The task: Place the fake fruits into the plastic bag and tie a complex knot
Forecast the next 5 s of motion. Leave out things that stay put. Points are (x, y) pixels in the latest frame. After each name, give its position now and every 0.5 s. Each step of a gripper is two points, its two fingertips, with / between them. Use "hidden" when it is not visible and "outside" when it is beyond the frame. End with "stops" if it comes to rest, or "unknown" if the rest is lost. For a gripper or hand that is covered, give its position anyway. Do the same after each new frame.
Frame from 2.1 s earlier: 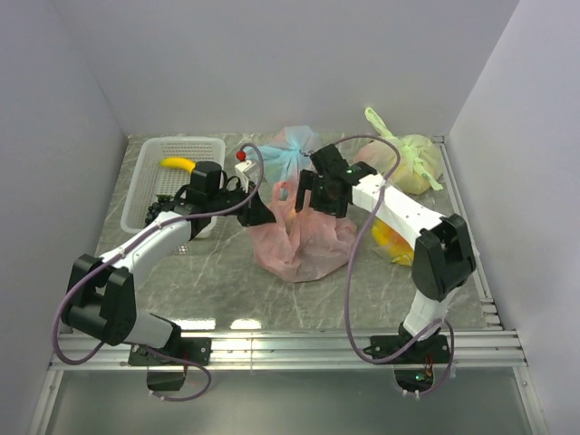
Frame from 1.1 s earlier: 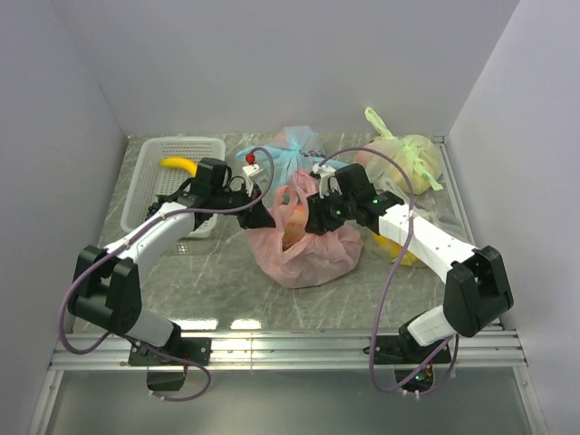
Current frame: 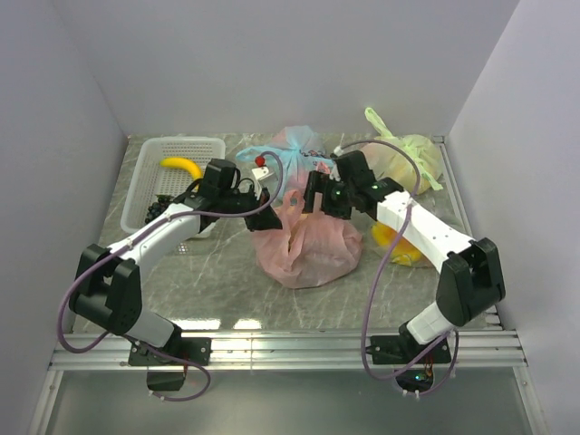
robot's left gripper: (283, 226)/(283, 226) (284, 225)/(284, 225) (296, 216)/(296, 216) (295, 216)/(295, 216) (298, 216)/(298, 216) (274, 193)/(279, 202) (286, 185)/(291, 191) (294, 186)/(296, 189) (292, 188)/(297, 190) (291, 183)/(295, 181) (288, 188)/(288, 188)
robot's right gripper: (298, 211)/(323, 216) (310, 225)/(310, 225) (300, 237)/(300, 237) (298, 240)/(302, 230) (299, 232)/(299, 232) stops

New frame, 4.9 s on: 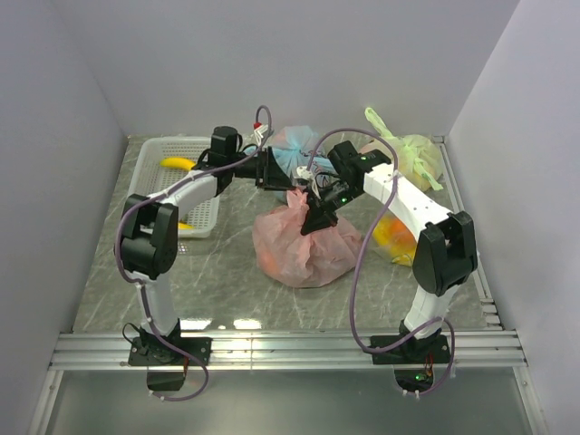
pink plastic bag: (305, 244) (304, 242) (305, 242) (309, 246) (310, 240) (309, 238) (307, 237) (307, 237) (307, 236) (306, 231) (308, 238)
robot's left gripper: (293, 188)/(295, 187) (279, 181)/(279, 181) (311, 230)/(311, 230) (306, 243)/(306, 243) (302, 233)/(302, 233) (306, 232)/(306, 232) (289, 203)/(293, 208) (310, 215)/(310, 215) (305, 209)/(306, 211) (284, 173)/(289, 178) (301, 223)/(303, 225)
robot's right gripper: (301, 234)/(301, 234) (300, 228)/(300, 228) (300, 224)/(300, 224) (313, 231)/(313, 231) (315, 220)/(318, 222) (310, 219)/(311, 220) (312, 225)/(312, 225) (307, 229)/(309, 228) (306, 227)/(306, 227) (306, 221)/(306, 221) (305, 229)/(306, 226)

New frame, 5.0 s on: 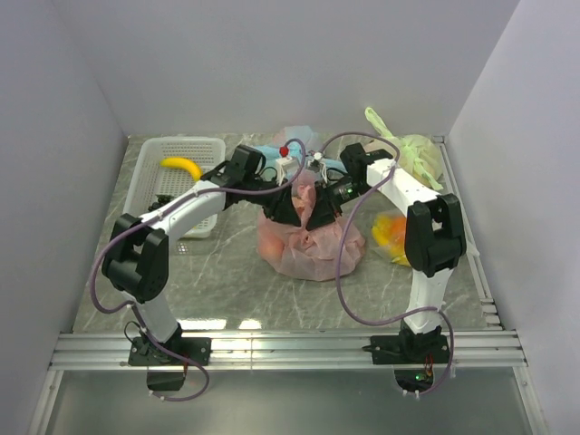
robot's left gripper: (300, 221)/(302, 224) (303, 216)/(306, 219) (268, 180)/(275, 188) (287, 177)/(296, 179) (293, 185)/(298, 183) (299, 192)/(303, 190) (296, 194)/(296, 194) (278, 188)/(278, 188) (284, 213)/(284, 213) (310, 237)/(310, 237) (311, 239)/(311, 239)
robot's right gripper: (305, 229)/(306, 226) (303, 230)/(303, 230) (304, 230)/(304, 230) (301, 236)/(301, 236) (303, 238)/(303, 238) (304, 238)/(304, 238) (305, 237)/(305, 237) (303, 225)/(303, 225) (307, 225)/(307, 225) (313, 227)/(313, 227) (322, 207)/(328, 210)

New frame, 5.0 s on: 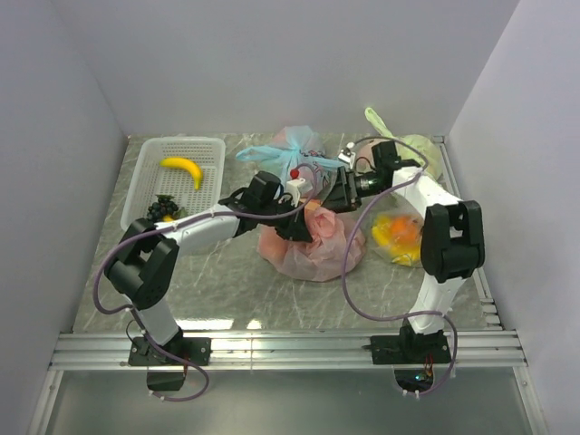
robot's left gripper: (312, 239)/(312, 239) (308, 234)/(308, 234) (307, 230)/(307, 230) (304, 227)/(304, 227) (301, 238)/(301, 238) (318, 247)/(318, 247) (315, 242)/(315, 242) (317, 249)/(317, 249) (311, 222)/(311, 222) (310, 223)/(310, 223) (311, 218)/(311, 218)
robot's right gripper: (320, 209)/(326, 212) (346, 181)/(360, 160) (332, 201)/(335, 173) (317, 224)/(317, 196) (316, 211)/(316, 202) (322, 214)/(327, 203) (332, 219)/(337, 203) (322, 224)/(322, 224) (305, 225)/(305, 225) (288, 213)/(288, 213) (285, 210)/(286, 210)

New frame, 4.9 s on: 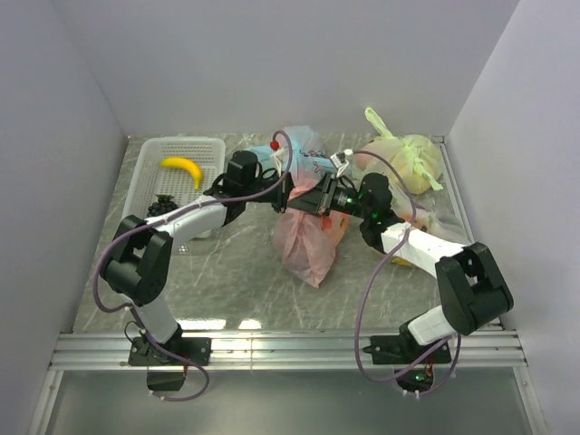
pink plastic bag: (309, 232) (309, 248) (310, 243) (307, 246) (303, 250) stops
robot's left gripper: (314, 211)/(314, 211) (313, 234)/(313, 234) (315, 231)/(315, 231) (318, 230)/(318, 230) (318, 229)/(318, 229) (315, 245)/(315, 245) (316, 243)/(316, 243) stops
robot's right gripper: (287, 203)/(287, 203) (292, 231)/(306, 224) (332, 211)/(335, 211) (303, 235)/(315, 236) (291, 233)/(301, 235) (309, 233)/(319, 233) (321, 232)/(326, 233) (316, 237)/(320, 240) stops

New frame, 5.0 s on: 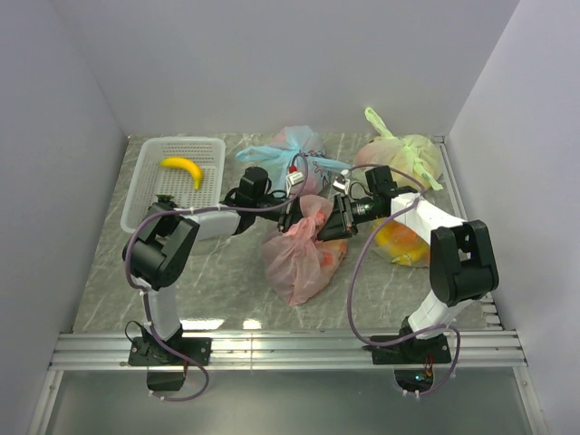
pink plastic bag: (304, 251) (304, 250) (304, 248) (304, 247) (304, 247) (302, 242) (301, 241) (301, 242) (301, 240) (305, 233) (302, 230)
robot's left gripper: (317, 239)/(317, 239) (305, 230)/(308, 231) (248, 186)/(263, 205) (285, 211)/(295, 233) (283, 224)/(283, 224) (252, 221)/(252, 221) (247, 225)/(247, 225) (251, 220)/(251, 220) (252, 221)/(252, 221) (247, 218)/(247, 218) (245, 225)/(245, 225)
robot's right gripper: (316, 237)/(317, 239) (318, 236)/(318, 236) (323, 239)/(323, 239) (321, 231)/(321, 231) (323, 233)/(323, 233) (350, 226)/(350, 226) (362, 233)/(362, 233) (346, 223)/(364, 216) (340, 243)/(350, 240) (350, 227)/(350, 227) (358, 240)/(358, 240)

